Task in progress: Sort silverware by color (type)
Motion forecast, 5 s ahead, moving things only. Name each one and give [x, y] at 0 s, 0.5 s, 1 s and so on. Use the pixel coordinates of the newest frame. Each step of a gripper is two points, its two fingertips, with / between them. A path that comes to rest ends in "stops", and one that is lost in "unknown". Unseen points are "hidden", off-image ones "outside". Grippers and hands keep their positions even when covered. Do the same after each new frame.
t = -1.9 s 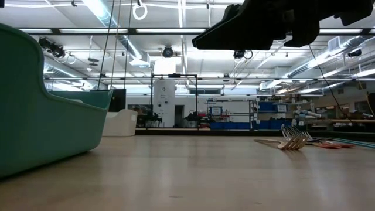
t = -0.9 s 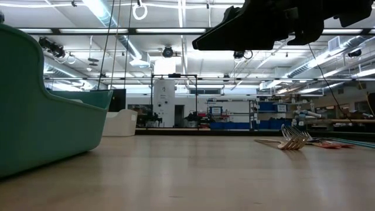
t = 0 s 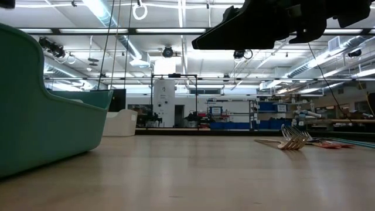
red-handled fork: [319, 141] [319, 141] [319, 141] [319, 141] [319, 141] [319, 141] [320, 141] [321, 141] [323, 142] [325, 142] [330, 141]
robot's left gripper: outside outside [10, 1]/outside outside [34, 1]/outside [40, 1]/outside [41, 1]/outside [41, 0]/outside outside stops
robot's right gripper: [198, 44]/[193, 45] [221, 79]/[213, 76] [270, 107]/[263, 105] [315, 123]/[310, 122] [324, 130]/[324, 129] [328, 134]/[328, 133] [328, 139]/[329, 137] [342, 143]/[341, 141] [337, 141]/[337, 139] [345, 154]/[344, 151] [338, 148]/[338, 148]

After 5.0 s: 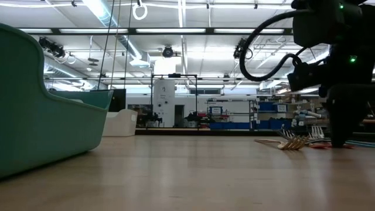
teal-handled fork: [328, 139] [304, 125] [247, 82] [221, 34] [220, 11] hidden hidden hidden [121, 6] [98, 18] [68, 35]
red-handled fork: [330, 141] [338, 142] stops
robot's left gripper: outside outside [85, 35]/[65, 37] [127, 33]/[113, 34] [190, 19]/[184, 14] outside outside outside outside [88, 41]/[87, 41] [66, 50]/[65, 50]
robot's right gripper: [338, 148]/[338, 148] [295, 126]/[294, 126] [233, 82]/[232, 82] [210, 28]/[209, 29] outside outside outside outside outside [216, 11]/[208, 24] [215, 32]/[208, 42]

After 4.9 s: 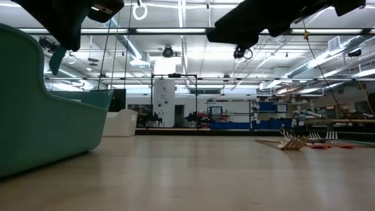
robot's left gripper: [72, 47]/[71, 47] [27, 76]/[26, 76] [16, 86]/[13, 85] [21, 87]/[1, 87] [50, 48]/[31, 45] [66, 29]/[50, 26] [71, 24]/[55, 21] [74, 20]/[58, 16] stops
robot's right gripper: [216, 27]/[208, 38] [213, 45]/[209, 52] [212, 44]/[208, 52] [215, 43]/[210, 52] [245, 93]/[239, 97] [271, 119]/[263, 120] [304, 117]/[297, 117] [312, 130]/[307, 129] [319, 141]/[314, 139] [320, 142]/[317, 141] [324, 145]/[322, 144]

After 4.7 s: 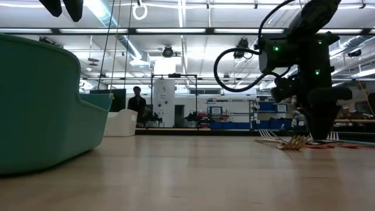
teal-handled fork: [333, 140] [332, 140] [331, 140] [317, 125] [281, 93] [256, 33] hidden hidden hidden hidden hidden
robot's left gripper: [76, 19]/[59, 14] [76, 19]/[59, 14] [76, 18]/[60, 14] [76, 19]/[60, 14] [105, 7]/[92, 2] outside outside outside outside outside outside
robot's right gripper: [322, 144]/[319, 143] [329, 149]/[327, 147] [324, 148]/[324, 148] [301, 127]/[301, 127] [260, 85]/[260, 85] [240, 6]/[240, 7] outside outside outside outside outside

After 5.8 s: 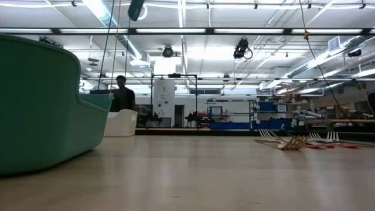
teal-handled fork: [137, 4] [104, 10] [77, 30] hidden hidden hidden hidden hidden hidden hidden hidden
robot's left gripper: outside [117, 8]/[117, 8] [81, 39]/[80, 39] [83, 43]/[82, 43] [68, 58]/[67, 58] [28, 82]/[27, 82] [36, 62]/[34, 62] [18, 95]/[16, 95] [20, 112]/[15, 112] [29, 111]/outside [75, 69]/[49, 69]

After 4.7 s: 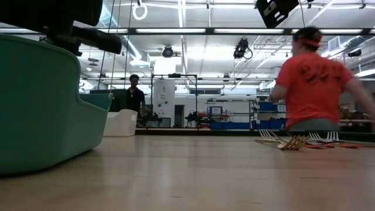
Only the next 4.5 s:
robot's left gripper: [29, 104]/outside [114, 50]/[93, 51] [171, 37]/[161, 38] [173, 70]/[170, 72] [193, 61]/[191, 62] [191, 39]/[190, 39] [201, 10]/[200, 9] [180, 20]/[179, 18] [178, 24]/[176, 22] [176, 27]/[174, 25]
robot's right gripper: outside outside [278, 26]/[268, 37] [292, 35]/[283, 46] [308, 56]/[303, 64] [328, 92]/[325, 97] [327, 104]/[322, 107] [340, 126]/[331, 126] [354, 145]/[342, 142] [346, 151]/[341, 149]

